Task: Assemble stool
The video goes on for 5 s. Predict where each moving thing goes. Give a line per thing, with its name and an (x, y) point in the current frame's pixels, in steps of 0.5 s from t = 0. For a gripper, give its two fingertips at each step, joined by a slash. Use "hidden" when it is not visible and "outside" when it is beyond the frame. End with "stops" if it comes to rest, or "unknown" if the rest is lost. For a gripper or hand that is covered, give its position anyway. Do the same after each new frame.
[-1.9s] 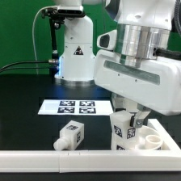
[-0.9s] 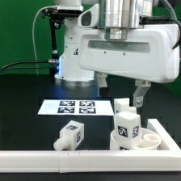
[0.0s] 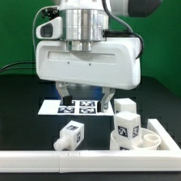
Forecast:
white stool leg: (70, 135) (70, 135) (70, 135) (70, 135) (67, 134) (53, 125) (40, 119) (32, 116) (39, 115) (59, 115) (70, 116)
gripper: (69, 106)/(99, 111) (52, 113)/(78, 119) (50, 118)/(76, 123) (53, 132)/(80, 138) (57, 135)/(74, 139) (41, 123)/(57, 123) (37, 124)/(51, 122) (25, 119)/(37, 116) (37, 117)/(43, 113) (50, 116)/(53, 112) (74, 119)/(72, 114)

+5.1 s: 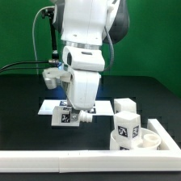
white stool leg: (70, 116) (66, 119) (58, 119) (56, 121) (55, 122) stops
gripper: (73, 119)/(71, 115) (71, 122)/(62, 117) (66, 121)/(54, 117) (61, 122)/(48, 118) (66, 125)/(44, 116) (70, 115)/(55, 105) (68, 115)/(56, 105) (62, 114)/(69, 107) (53, 113)/(73, 108) (42, 110)/(71, 109) (39, 109)/(68, 111)

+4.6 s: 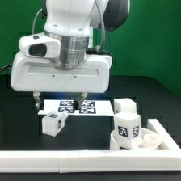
white stool leg: (54, 123) (54, 123) (54, 123) (54, 123) (54, 123) (54, 123) (55, 113) (57, 103) (78, 87) (107, 75) (150, 88)
gripper: (43, 110)/(72, 110) (38, 109)/(67, 112) (34, 109)/(62, 112) (36, 110)/(63, 112) (37, 112)/(64, 116) (40, 119)/(65, 125) (46, 120)/(58, 123) (50, 91)/(65, 93) (65, 83)/(82, 84) (96, 69)/(115, 70) (136, 79)/(154, 80)

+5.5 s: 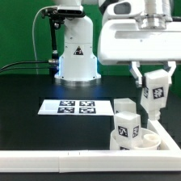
white stool leg: (155, 93) (163, 105) (157, 106) (157, 113) (156, 118) (156, 120) (156, 122) stops
gripper: (144, 86)/(161, 86) (155, 98)/(169, 99) (151, 98)/(165, 99) (150, 105)/(163, 107) (150, 110)/(163, 111) (150, 115)/(162, 116) (144, 113)/(166, 115) (138, 95)/(167, 96) (138, 96)/(168, 96) (145, 98)/(176, 98) (159, 100)/(175, 96)

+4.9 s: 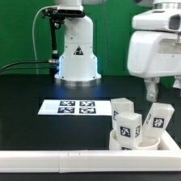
white stool leg: (156, 123) (156, 123) (156, 123) (156, 122) (155, 121) (151, 121) (147, 121) (146, 121) (147, 121) (147, 123) (147, 123)
white stool leg: (129, 131) (129, 131) (129, 131) (126, 128) (124, 126) (117, 120) (115, 119) (116, 120) (119, 122) (122, 125) (123, 126)
white stool leg: (123, 116) (123, 116) (123, 116) (124, 115) (124, 114) (130, 111) (133, 110) (134, 110) (133, 111) (130, 113) (130, 113)
round white stool seat: (135, 143) (135, 143) (135, 143) (133, 141) (132, 140) (130, 136) (130, 136) (132, 136) (132, 137) (134, 139) (135, 140)
gripper: (155, 100)/(174, 97) (160, 101)/(168, 96) (163, 115)/(163, 105) (159, 115)/(158, 109) (154, 112)/(160, 110) (146, 110)/(161, 111) (143, 109)/(160, 112) (143, 108)/(158, 114) (145, 109)/(154, 116) (150, 110)/(150, 117) (152, 111)/(148, 118)

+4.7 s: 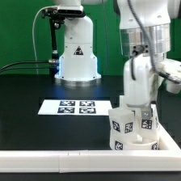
white stool leg: (123, 126) (123, 126) (123, 126) (123, 126) (123, 126) (123, 126) (122, 126) (119, 126) (118, 126) (118, 126) (119, 126)
gripper: (152, 111)/(149, 117) (152, 109)/(148, 120) (153, 98)/(166, 108) (144, 99)/(172, 104) (144, 102)/(178, 103) (146, 104)/(176, 99) (145, 108)/(171, 102) (140, 120)/(165, 115) (144, 121)/(156, 118) (142, 120)/(157, 118) (142, 117)/(160, 118)

